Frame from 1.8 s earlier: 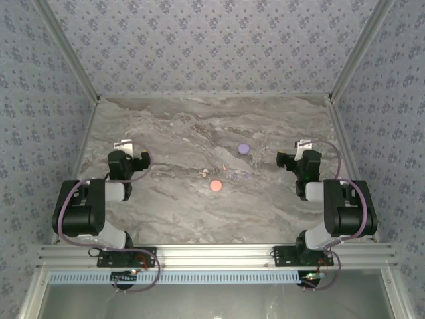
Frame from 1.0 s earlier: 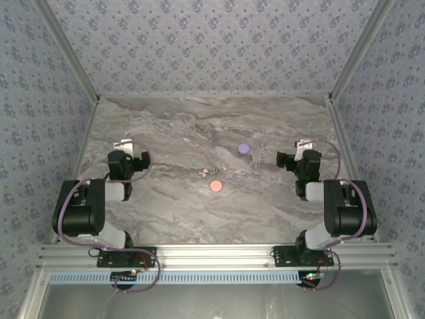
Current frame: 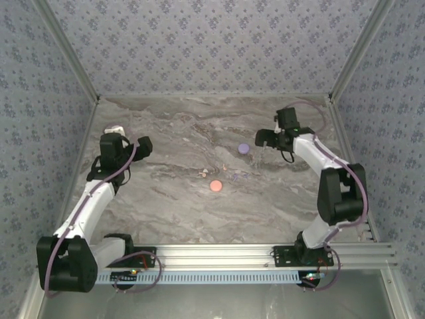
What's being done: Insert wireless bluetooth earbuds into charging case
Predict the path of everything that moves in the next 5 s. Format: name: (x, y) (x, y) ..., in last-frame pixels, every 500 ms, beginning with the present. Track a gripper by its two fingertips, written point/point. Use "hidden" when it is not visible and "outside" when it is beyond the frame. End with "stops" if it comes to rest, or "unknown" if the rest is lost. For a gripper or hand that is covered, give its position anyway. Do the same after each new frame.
purple round charging case: (244, 149) (244, 149) (244, 149) (243, 149) (241, 148) (228, 151) (220, 153) stops
robot's left gripper: (122, 147)/(145, 140) (134, 156)/(155, 148) (135, 156)/(156, 148) (135, 157)/(156, 150) (135, 159)/(156, 151) (137, 160)/(158, 152) (143, 162)/(163, 154) (159, 155)/(178, 150) (191, 144)/(199, 142) (205, 147)/(207, 146) (208, 152)/(210, 152)
robot's right gripper: (260, 140)/(282, 144) (242, 142)/(258, 144) (237, 145)/(251, 146) (236, 147)/(249, 148) (236, 147)/(245, 147) (219, 150)/(227, 147) (215, 155)/(222, 150) (217, 153)/(229, 146) (232, 154)/(238, 154) (227, 157)/(231, 157) (226, 154)/(229, 155)

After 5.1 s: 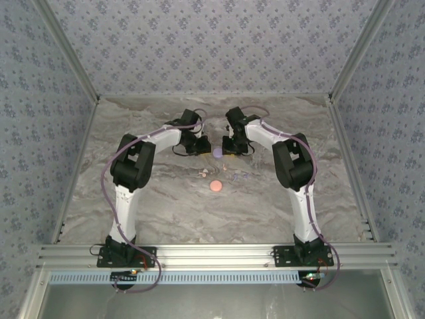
purple round charging case: (218, 153) (218, 153) (218, 153) (218, 153) (218, 153) (218, 153) (218, 153) (218, 153) (216, 153) (212, 137) (210, 124)
robot's left gripper: (208, 152)/(210, 152) (203, 154)/(207, 153) (202, 149)/(209, 146) (205, 149)/(212, 146) (209, 154)/(215, 150) (212, 153)/(217, 150) (214, 152)/(218, 149) (215, 153)/(219, 150) (216, 152)/(218, 150) (206, 138)/(208, 136) (206, 122)/(208, 122)
robot's right gripper: (226, 154)/(230, 154) (229, 152)/(234, 153) (222, 148)/(227, 150) (221, 149)/(226, 151) (222, 151)/(225, 152) (222, 151)/(225, 152) (223, 151)/(226, 152) (223, 151)/(226, 152) (224, 151)/(229, 153) (227, 133)/(233, 135) (224, 123)/(229, 124)

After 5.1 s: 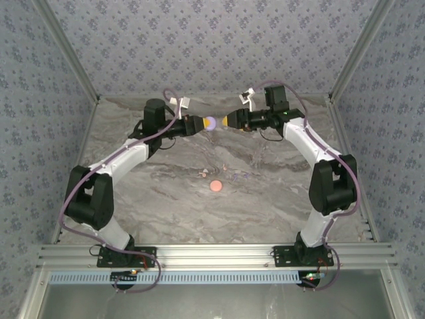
purple round charging case: (210, 124) (214, 126) (215, 127) (215, 128) (215, 127) (215, 127) (214, 127) (214, 128) (213, 131) (214, 135) (216, 136)
robot's left gripper: (206, 122)/(208, 122) (211, 125)/(212, 125) (212, 126)/(213, 125) (212, 126)/(213, 126) (212, 126)/(214, 126) (213, 127)/(217, 127) (214, 127)/(217, 127) (214, 127)/(216, 127) (214, 129)/(216, 132) (216, 133)/(217, 137) (216, 136)/(217, 140)
robot's right gripper: (223, 122)/(228, 124) (219, 121)/(223, 122) (218, 122)/(221, 122) (217, 125)/(220, 125) (218, 125)/(220, 125) (218, 124)/(219, 124) (218, 124)/(219, 124) (218, 123)/(223, 123) (219, 129)/(227, 125) (219, 136)/(226, 131) (220, 132)/(229, 128)

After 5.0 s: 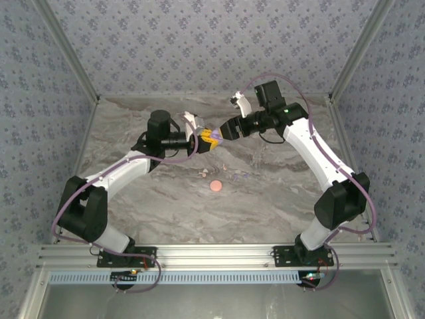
purple earbud: (245, 175) (245, 175) (245, 175) (245, 175) (245, 175) (245, 175) hidden hidden hidden hidden (244, 162)
robot's left gripper: (216, 137)/(217, 140) (217, 137)/(218, 141) (212, 139)/(214, 142) (211, 138)/(213, 141) (210, 138)/(212, 141) (210, 139)/(212, 142) (210, 139)/(212, 142) stops
robot's right gripper: (220, 132)/(229, 128) (224, 128)/(235, 124) (246, 135)/(259, 134) (249, 161)/(257, 161) (243, 168)/(247, 168) (241, 175)/(244, 175) (243, 177)/(246, 177) (243, 179)/(246, 179) (243, 177)/(246, 177) (244, 164)/(247, 165) (245, 158)/(248, 159)

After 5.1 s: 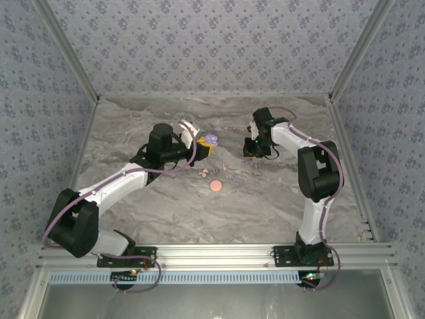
robot's right gripper: (246, 156)/(249, 156) (247, 158)/(248, 158) (247, 161)/(249, 161) (246, 167)/(248, 167) (242, 167)/(246, 167) (239, 157)/(247, 157) (239, 162)/(245, 161) stops

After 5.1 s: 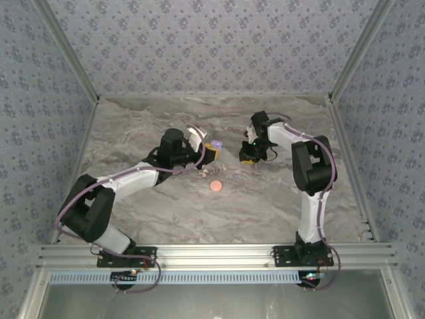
purple round charging case: (216, 146) (217, 152) (219, 148) (221, 144) (223, 141) (223, 140) (223, 139) (223, 139) (223, 138) (220, 139) (217, 141)
purple earbud: (242, 165) (239, 155) (235, 147) (230, 140) (226, 134) (225, 134) (225, 135) (224, 136) (224, 137) (222, 139) (219, 141)
robot's left gripper: (215, 148)/(218, 150) (217, 152)/(219, 154) (218, 152)/(220, 153) (221, 145)/(224, 147) (223, 142)/(225, 143) (223, 140)/(225, 141) (223, 140)/(225, 141) (224, 139)/(225, 140) (223, 139)/(225, 140) (223, 141)/(225, 142) (218, 142)/(220, 144)
robot's right gripper: (242, 161)/(245, 162) (240, 150)/(242, 151) (236, 137)/(238, 138) (228, 131)/(230, 132) (226, 129)/(228, 129) (225, 129)/(227, 130) (225, 129)/(227, 130) (224, 130)/(227, 130) (225, 133)/(227, 133) (225, 135)/(232, 135) (236, 132)/(247, 132)

